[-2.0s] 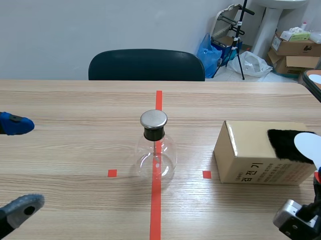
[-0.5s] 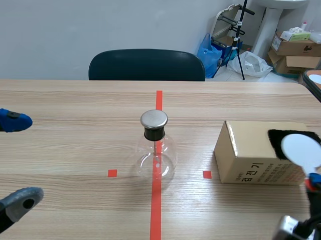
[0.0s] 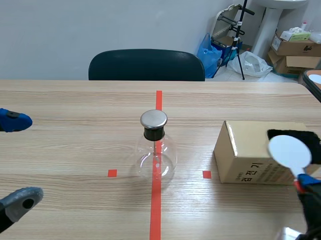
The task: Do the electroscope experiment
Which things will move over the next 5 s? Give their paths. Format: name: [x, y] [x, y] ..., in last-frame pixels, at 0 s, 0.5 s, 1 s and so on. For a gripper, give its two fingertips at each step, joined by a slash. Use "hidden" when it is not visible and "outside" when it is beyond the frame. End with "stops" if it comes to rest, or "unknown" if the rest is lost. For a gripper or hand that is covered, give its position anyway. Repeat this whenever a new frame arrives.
white round paddle: [290, 153] [318, 151] [286, 154] [287, 154] [288, 154] [294, 154] [304, 154] [314, 154] [307, 154] [305, 155] [295, 136]
robot's right gripper: [303, 183]/[303, 182] outside [300, 184]/[301, 183] [317, 187]/[317, 187] outside [297, 186]/[298, 185] [315, 186]/[315, 185] [317, 186]/[318, 185] [312, 185]/[312, 185] [315, 186]/[316, 185] outside

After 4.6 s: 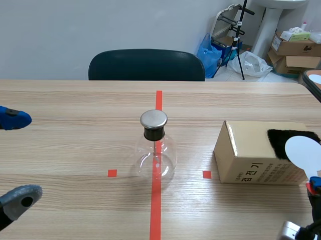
white round paddle: [305, 155] [292, 131] [279, 108] [252, 105] [225, 102] [213, 102] stops
robot's left gripper: [28, 123]/[36, 182] [28, 123]/[36, 182] [28, 123]/[36, 182] [57, 164]/[57, 164] [104, 166]/[104, 166] [128, 158]/[128, 158] stops
robot's right gripper: [315, 186]/[316, 185] outside [284, 130]/[284, 129] [251, 120]/[251, 120] [222, 120]/[222, 119] [215, 122]/[215, 122] stops

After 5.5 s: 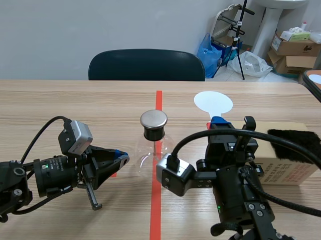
white round paddle: [213, 104] [213, 104] [212, 104] [199, 105] [165, 110] [157, 112] [157, 113] [185, 110] [213, 107] [233, 105] [224, 105]
robot's right gripper: [214, 125]/[215, 124] [214, 125]/[215, 124] [214, 125]/[215, 124] [202, 126]/[202, 125] [166, 134]/[167, 134] [162, 136]/[162, 136] [162, 136]/[162, 136] [165, 135]/[165, 134] [206, 125]/[206, 124] [232, 125]/[233, 124] [231, 125]/[231, 124]

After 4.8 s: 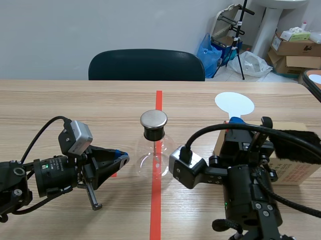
white round paddle: [235, 105] [209, 104] [175, 110] [155, 113] [155, 113] [167, 112] [199, 109] [230, 106] [236, 105] stops
robot's right gripper: [232, 125]/[233, 124] [211, 125]/[211, 124] [171, 133]/[171, 132] [164, 135]/[164, 135] [164, 135]/[164, 135] [164, 135]/[164, 135] [192, 127]/[192, 126] [231, 125]/[231, 124] [234, 125]/[234, 124] stops

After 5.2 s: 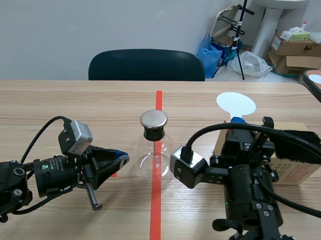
white round paddle: [236, 105] [236, 105] [236, 105] [236, 105] [236, 105] [236, 106] [228, 107] [189, 111] [157, 114] [155, 114] [154, 115]
robot's right gripper: [234, 125]/[234, 124] [234, 125]/[234, 124] [234, 125]/[234, 124] [234, 125]/[234, 124] [234, 125]/[234, 124] [233, 126]/[233, 126] [230, 126]/[231, 125] [186, 130]/[186, 129] [163, 137]/[164, 136] stops

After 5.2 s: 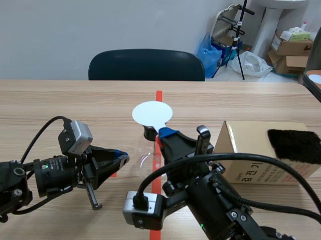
white round paddle: [153, 115] [153, 115] [153, 115] [153, 115] [153, 115] [153, 115] [153, 115] [160, 113] [199, 107] [204, 106] [198, 106]
robot's right gripper: [163, 137]/[163, 137] [163, 137]/[163, 137] [163, 137]/[163, 137] [163, 137]/[163, 137] [163, 137]/[163, 137] [163, 137]/[163, 137] [163, 137]/[163, 137] [166, 136]/[166, 135] [203, 127]/[203, 126] [233, 126]/[234, 126] [231, 126]/[231, 125]

